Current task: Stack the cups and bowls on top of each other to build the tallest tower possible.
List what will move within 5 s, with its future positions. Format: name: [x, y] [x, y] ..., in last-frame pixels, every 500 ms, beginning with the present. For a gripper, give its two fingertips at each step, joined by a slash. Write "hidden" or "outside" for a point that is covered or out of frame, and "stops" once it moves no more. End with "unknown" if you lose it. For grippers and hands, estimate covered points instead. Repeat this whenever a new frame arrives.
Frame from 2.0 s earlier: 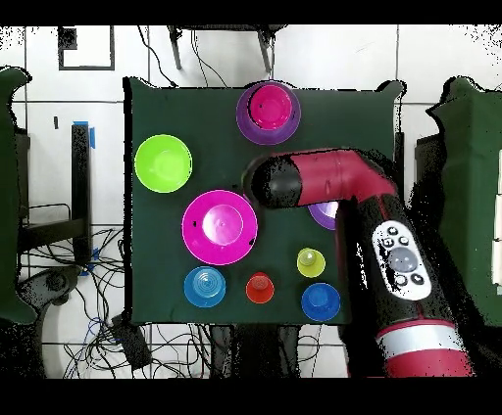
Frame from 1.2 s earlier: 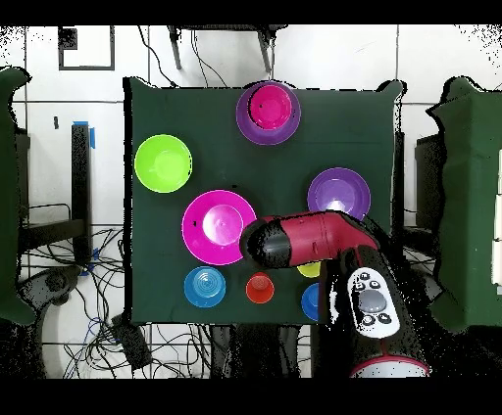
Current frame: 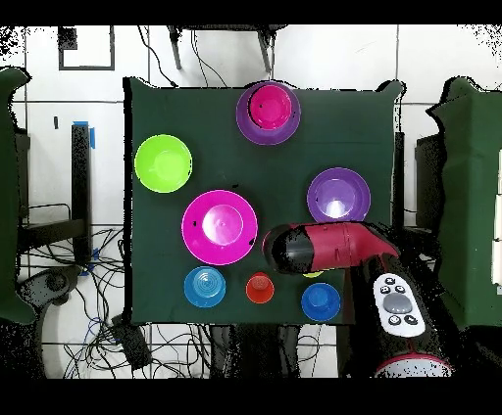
gripper: [294, 238]/[309, 235] [292, 242]/[306, 238] [293, 241]/[307, 237] [290, 244]/[305, 240] [281, 249]/[295, 245] [276, 253]/[290, 249] [280, 260]/[293, 256] [299, 253]/[314, 249] [303, 244]/[319, 241] [298, 247]/[313, 244] [289, 254]/[304, 251]

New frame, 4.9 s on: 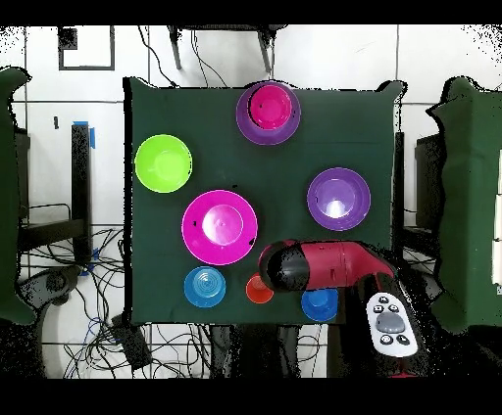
small yellow cup: hidden hidden [312, 260] [313, 260] [314, 260] [313, 261] [314, 265] [319, 265] [317, 260] [320, 245] [319, 203]
gripper: [291, 253]/[306, 250] [286, 257]/[301, 254] [287, 263]/[301, 259] [290, 269]/[304, 265] [296, 271]/[310, 267] [293, 276]/[306, 272] [293, 279]/[306, 275] [307, 272]/[307, 272] [303, 267]/[303, 267] [305, 242]/[305, 242] [303, 203]/[303, 203]

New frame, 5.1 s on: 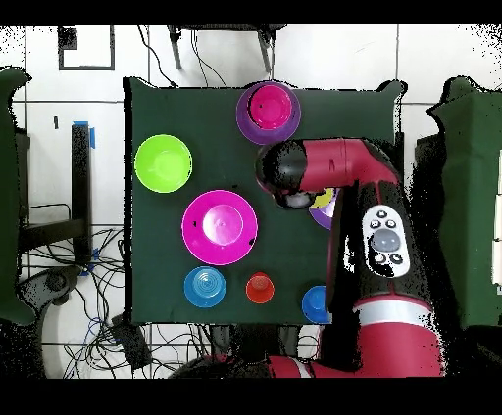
small yellow cup: [319, 193] [309, 166] [303, 148] [299, 138] [293, 133] [285, 127] [282, 126] [283, 131] [298, 143] [322, 152] [326, 152]
gripper: [303, 201]/[303, 201] [297, 173]/[297, 173] [290, 155]/[290, 155] [287, 143]/[287, 143] [282, 138]/[282, 138] [273, 131]/[273, 131] [271, 129]/[271, 129] [269, 135]/[269, 135] [282, 146]/[282, 146] [307, 156]/[307, 156] [312, 155]/[312, 155]

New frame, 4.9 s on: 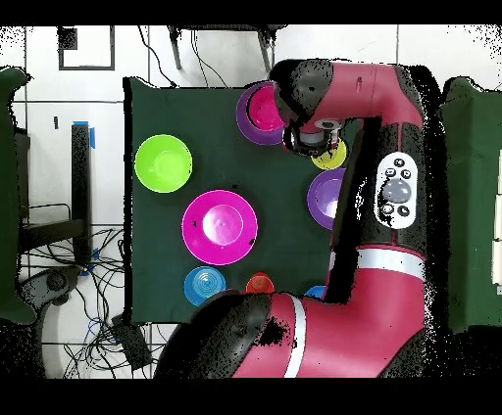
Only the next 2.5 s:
small yellow cup: [329, 153] [321, 150] [305, 146] [293, 141] [287, 138] [288, 138]
gripper: [313, 157]/[313, 157] [304, 153]/[304, 153] [289, 150]/[289, 150] [275, 143]/[275, 143] stops

